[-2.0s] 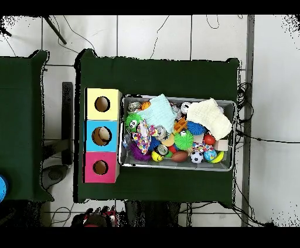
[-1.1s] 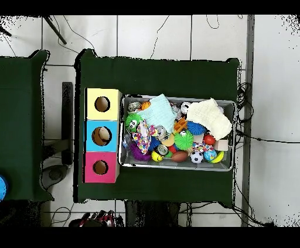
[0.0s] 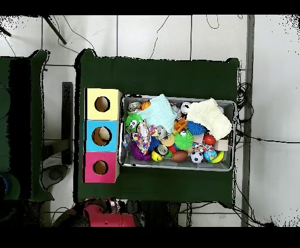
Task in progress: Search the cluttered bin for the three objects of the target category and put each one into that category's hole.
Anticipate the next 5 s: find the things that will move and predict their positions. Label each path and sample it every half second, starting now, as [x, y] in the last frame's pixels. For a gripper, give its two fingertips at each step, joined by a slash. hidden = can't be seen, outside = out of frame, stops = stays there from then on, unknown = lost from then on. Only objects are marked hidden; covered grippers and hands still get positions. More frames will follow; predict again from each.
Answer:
gripper: [104, 200]/[114, 198] [102, 182]/[112, 180] [102, 166]/[112, 164] [106, 149]/[117, 148] [111, 134]/[122, 133] [113, 124]/[124, 123] [112, 120]/[123, 119] [104, 121]/[114, 120] [96, 124]/[107, 123] [101, 125]/[112, 124] [111, 127]/[122, 126]

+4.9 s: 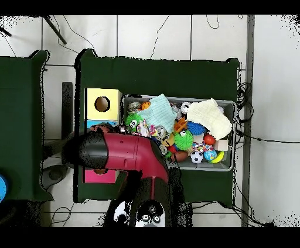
gripper: [110, 126]/[121, 126] [115, 130]/[125, 130] [115, 132]/[126, 132] [111, 133]/[121, 133] [102, 136]/[113, 135] [103, 137]/[114, 136] [113, 134]/[124, 134] [124, 131]/[135, 131] [130, 129]/[141, 130] stops

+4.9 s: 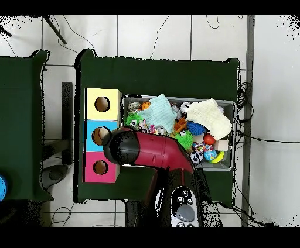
gripper: [130, 131]/[140, 131] [134, 129]/[144, 130] [136, 131]/[146, 131] [136, 133]/[146, 132] [137, 133]/[146, 133] [136, 134]/[145, 134] [133, 135]/[142, 134] [131, 135]/[140, 134] [131, 135]/[140, 135] stops

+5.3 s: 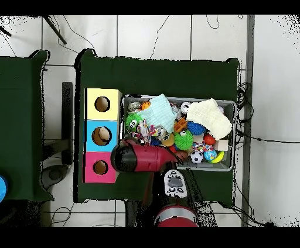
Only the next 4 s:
gripper: [131, 139]/[140, 139] [131, 143]/[140, 142] [132, 145]/[141, 144] [132, 149]/[141, 148] stops

